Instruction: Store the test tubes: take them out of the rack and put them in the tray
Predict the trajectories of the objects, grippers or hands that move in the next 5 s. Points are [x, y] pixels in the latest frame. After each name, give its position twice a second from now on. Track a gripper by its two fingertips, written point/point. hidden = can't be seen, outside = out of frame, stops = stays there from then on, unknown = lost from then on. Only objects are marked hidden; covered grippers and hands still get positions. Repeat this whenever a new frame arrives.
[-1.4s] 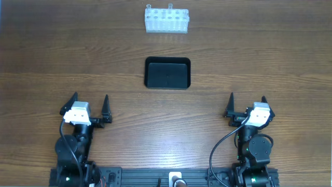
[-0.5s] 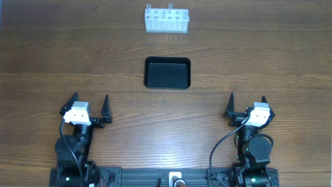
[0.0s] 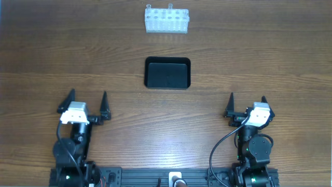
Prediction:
left gripper: [73, 89]/[105, 91] [93, 57]/[122, 59] [114, 26]/[138, 26] [131, 1]/[151, 1] [136, 4]/[151, 3] [141, 6]/[152, 6] [145, 7]/[152, 7] [146, 7]/[152, 7] [147, 7]/[152, 7] [147, 7]/[153, 7] outside

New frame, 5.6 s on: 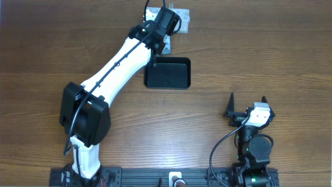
clear test tube: [155, 56] [153, 65] [153, 73] [153, 74] [151, 75] stops
left gripper: [153, 49]/[158, 49] [150, 58]/[156, 58] [150, 64]/[156, 64] [149, 61]/[158, 62] [154, 34]/[166, 36] [157, 18]/[171, 20] [158, 11]/[171, 12] [159, 12]/[170, 13] [159, 12]/[169, 13] stops

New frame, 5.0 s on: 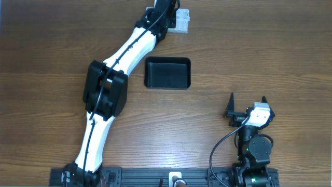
clear test tube: hidden hidden hidden [155, 60] [158, 65] [159, 72] [158, 75] stops
left gripper: [161, 12]/[167, 13] [161, 2]/[166, 3] [144, 15]/[149, 16] [153, 52]/[159, 53] [155, 57]/[161, 57] [156, 63]/[162, 63] [154, 64]/[164, 64] [154, 51]/[165, 51] [102, 19]/[128, 19] [70, 18]/[105, 18] [69, 61]/[102, 61]

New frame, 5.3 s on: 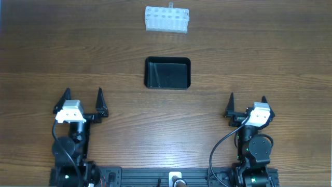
left gripper: [68, 88]/[100, 88] [73, 94]/[103, 93] stops
right gripper: [232, 92]/[264, 96] [232, 92]/[264, 96] [232, 92]/[264, 96] [232, 92]/[264, 96] [231, 89]/[264, 92] [206, 63]/[243, 63] [170, 36]/[209, 33] [146, 19]/[181, 16] [151, 10]/[183, 9] [155, 7]/[184, 7] [158, 8]/[181, 8]

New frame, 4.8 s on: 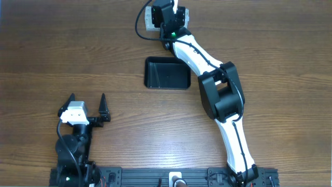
right gripper: [156, 8]/[182, 8] [160, 7]/[179, 7] [164, 7]/[179, 7] [166, 7]/[179, 7] [167, 8]/[177, 8] [169, 7]/[174, 7] [171, 5]/[177, 5] [173, 10]/[178, 10] [168, 33]/[174, 33] [164, 56]/[169, 56] [161, 66]/[169, 65]

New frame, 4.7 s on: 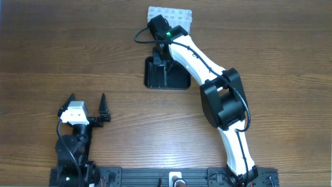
clear test tube: [188, 18] [188, 18] [188, 18] hidden hidden hidden hidden hidden hidden [187, 42] [176, 68]
right gripper: [162, 65]/[168, 65] [160, 66]/[170, 65] [159, 33]/[170, 31] [176, 11]/[190, 10] [181, 11]/[195, 10] [185, 13]/[193, 12] [186, 13]/[192, 12] [187, 8]/[192, 8] [188, 8]/[193, 8] [185, 34]/[191, 34] [174, 59]/[179, 59]

